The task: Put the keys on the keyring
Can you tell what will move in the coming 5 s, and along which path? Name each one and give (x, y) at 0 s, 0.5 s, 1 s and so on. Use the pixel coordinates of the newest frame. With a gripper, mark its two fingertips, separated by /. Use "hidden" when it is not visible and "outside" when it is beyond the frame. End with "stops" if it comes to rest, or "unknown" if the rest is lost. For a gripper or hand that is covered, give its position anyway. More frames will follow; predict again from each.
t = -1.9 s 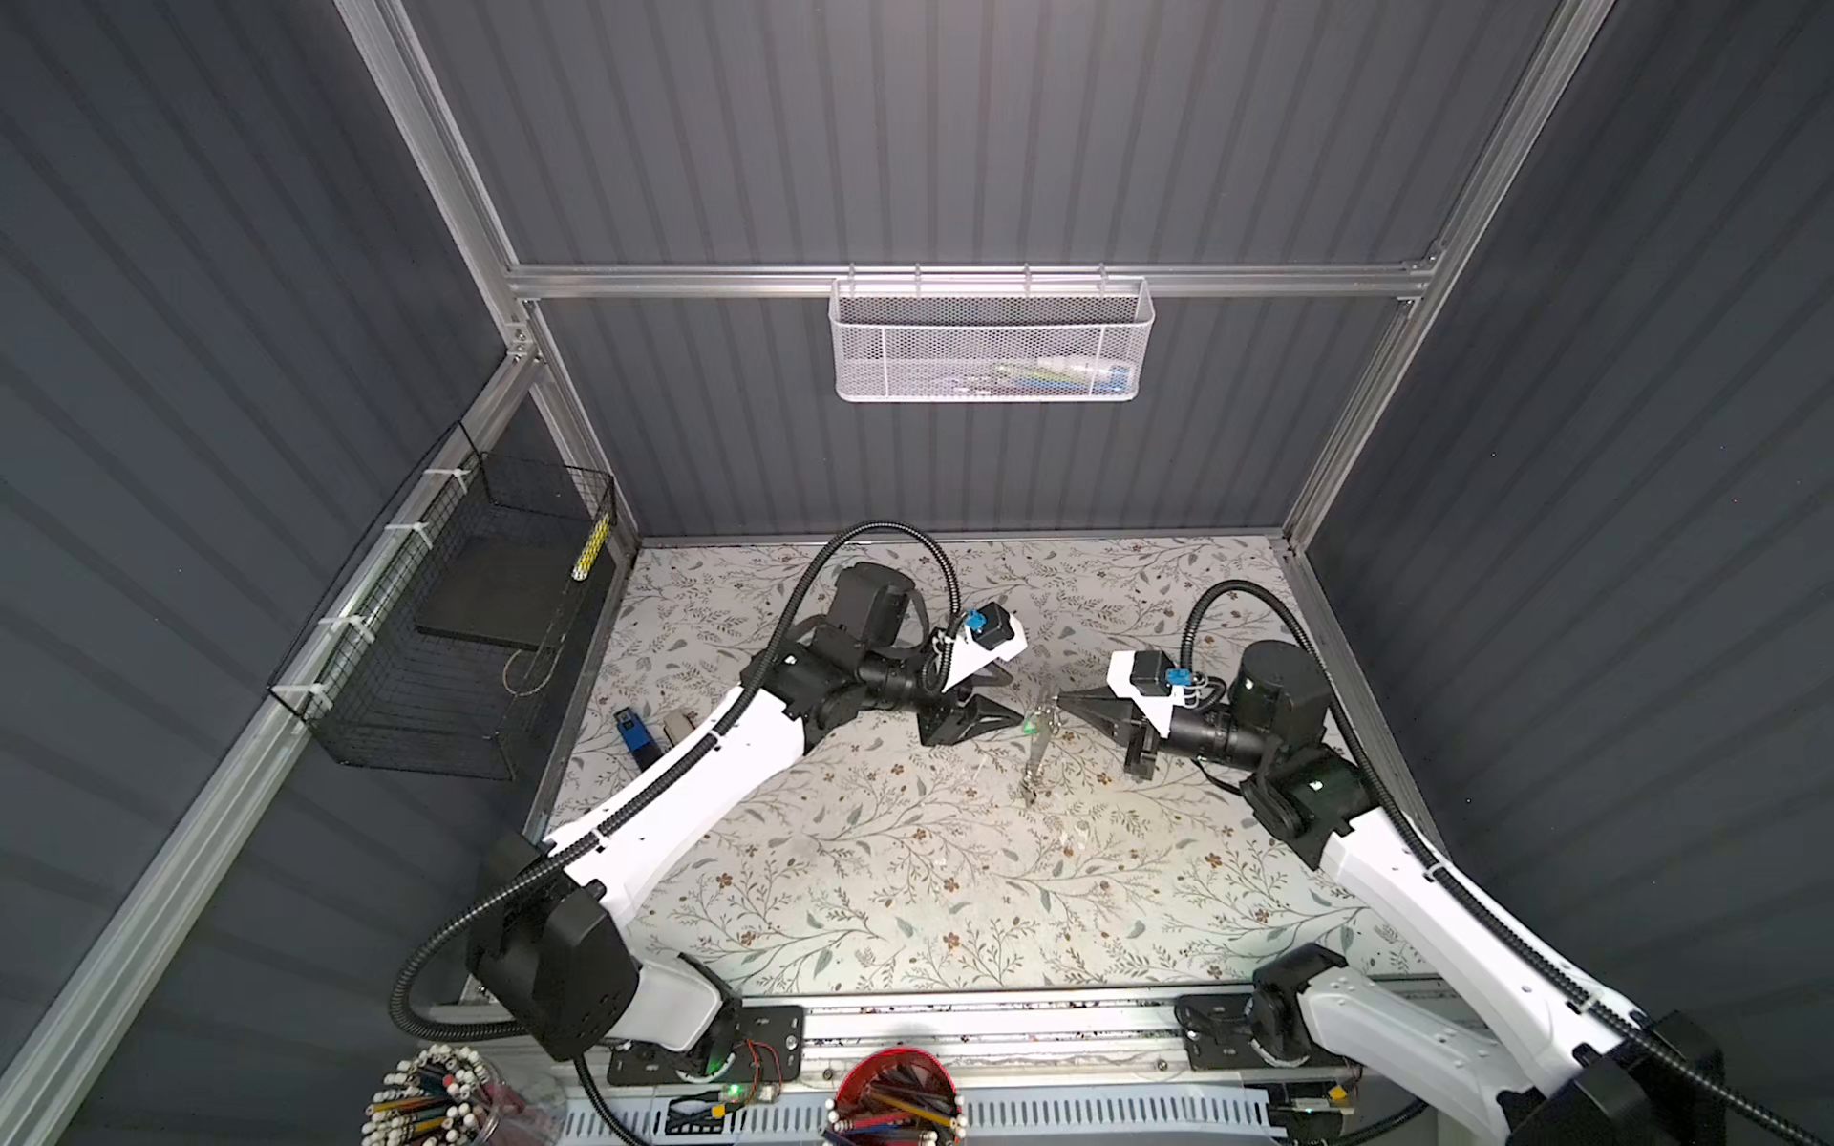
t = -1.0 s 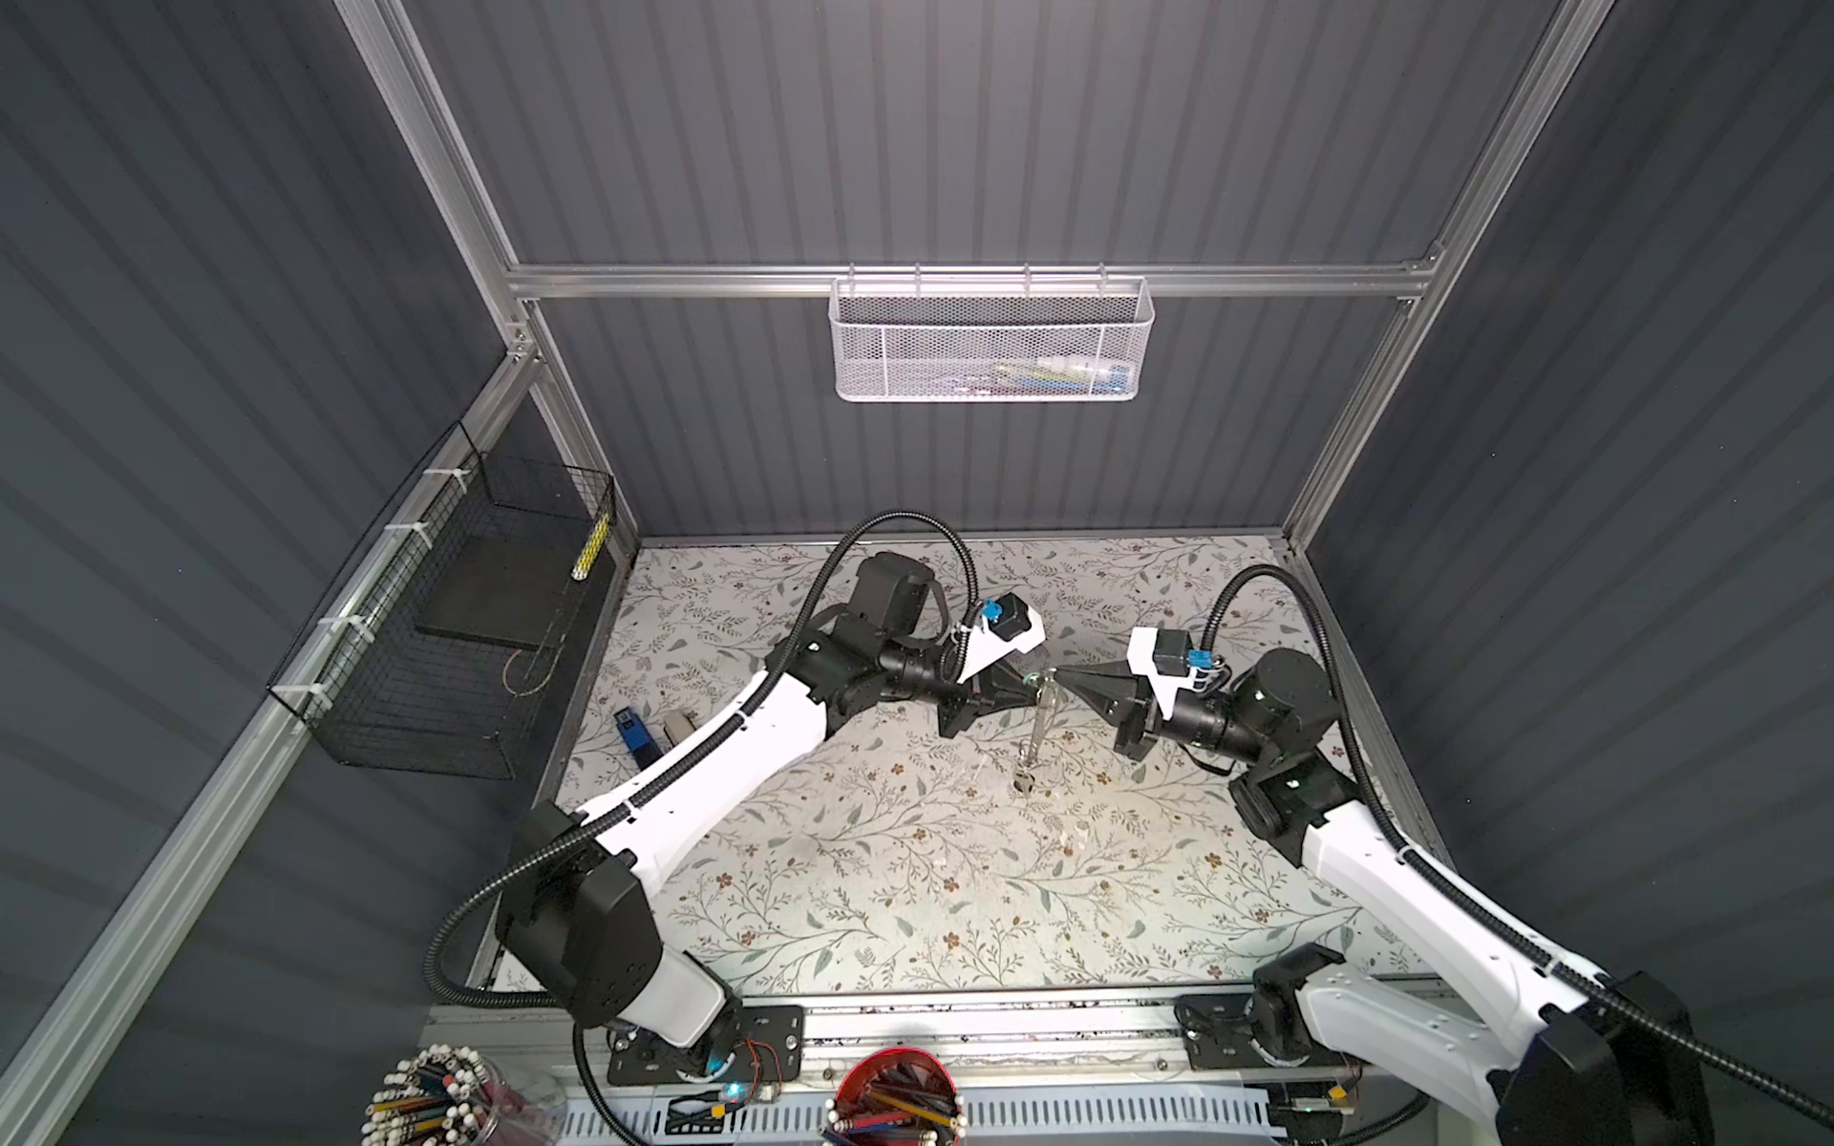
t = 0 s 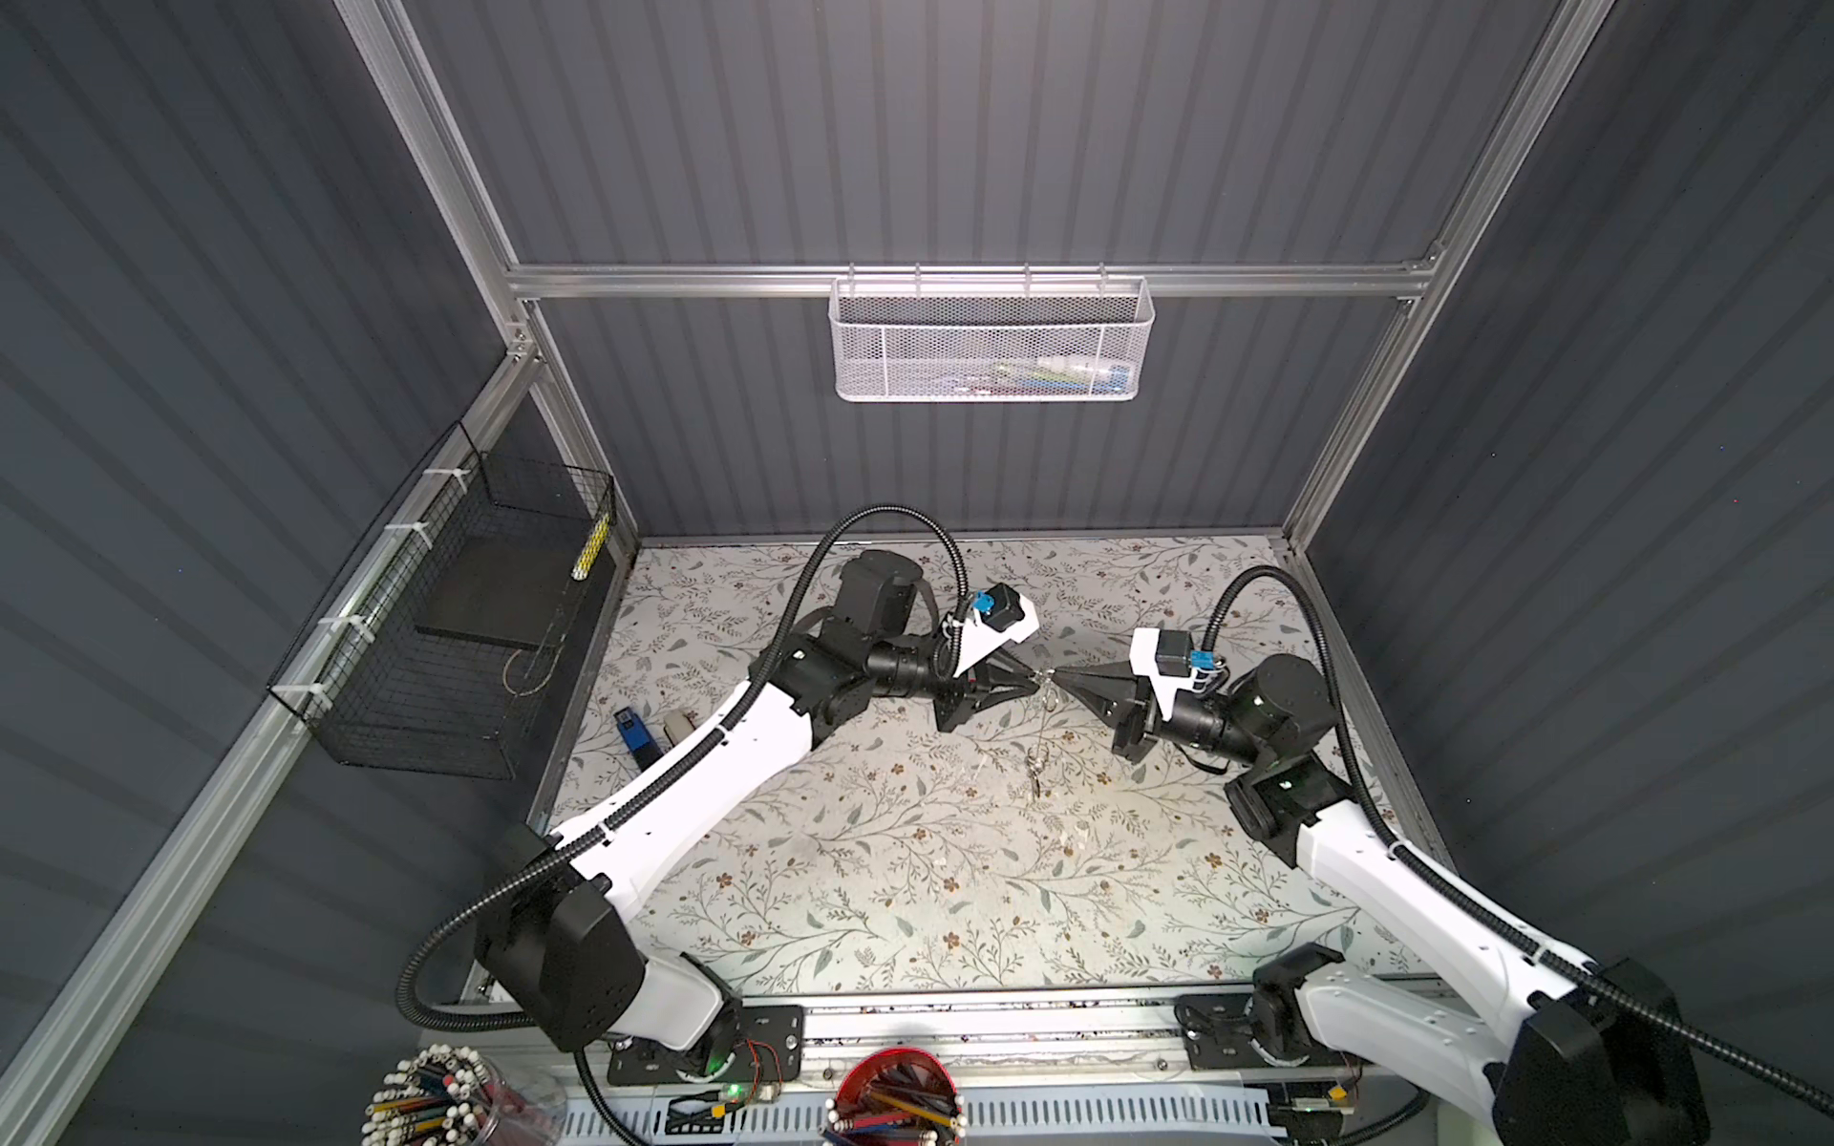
metal keyring plate with rings: (1037, 733) (1043, 733) (1082, 726) (1075, 730) (1057, 742) (1066, 725) (1080, 732) (1074, 734) (1063, 735) (1051, 737) (1036, 742)

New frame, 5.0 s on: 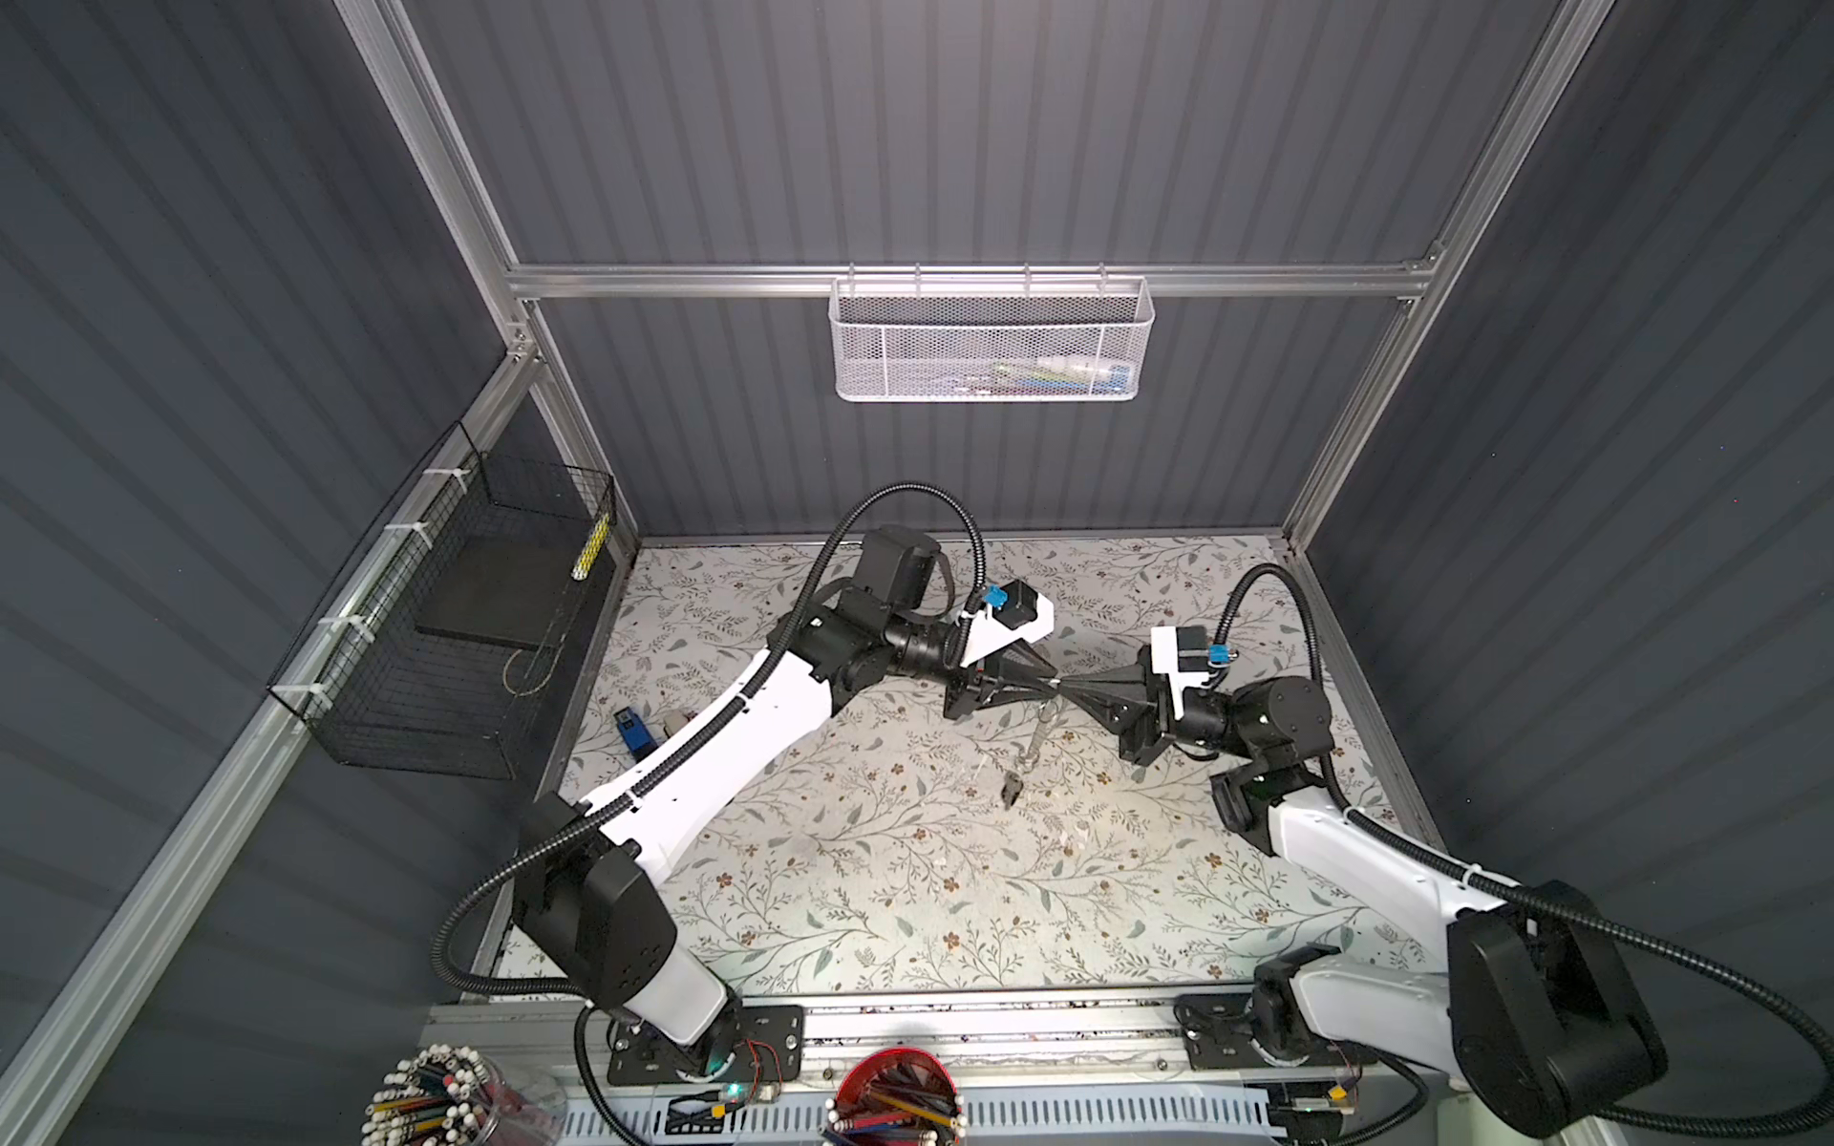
key with green tag: (1046, 690) (1052, 701) (1057, 710) (1049, 708) (1046, 708) (1046, 702) (1046, 697) (1048, 691) (1046, 683) (1027, 700) (992, 724)
robot's left gripper: (1053, 673)/(1053, 691) (1052, 682)/(1052, 683) (1056, 706)/(1056, 706) (1057, 707)/(1057, 707) (1059, 671)/(1059, 722) (1021, 668)/(1025, 697) (1040, 683)/(1044, 715) (1061, 696)/(1061, 700) (1051, 692)/(1051, 693) (1034, 708)/(1034, 710) (957, 751)/(958, 752)
robot's right gripper: (1058, 686)/(1058, 686) (1060, 691)/(1061, 681) (1065, 703)/(1067, 688) (1064, 707)/(1066, 697) (1063, 700)/(1063, 699) (1063, 692)/(1063, 692) (1063, 687)/(1063, 686) (1062, 686)/(1062, 686) (1066, 692)/(1066, 691) (1060, 721)/(1069, 687) (1096, 729)/(1148, 686)

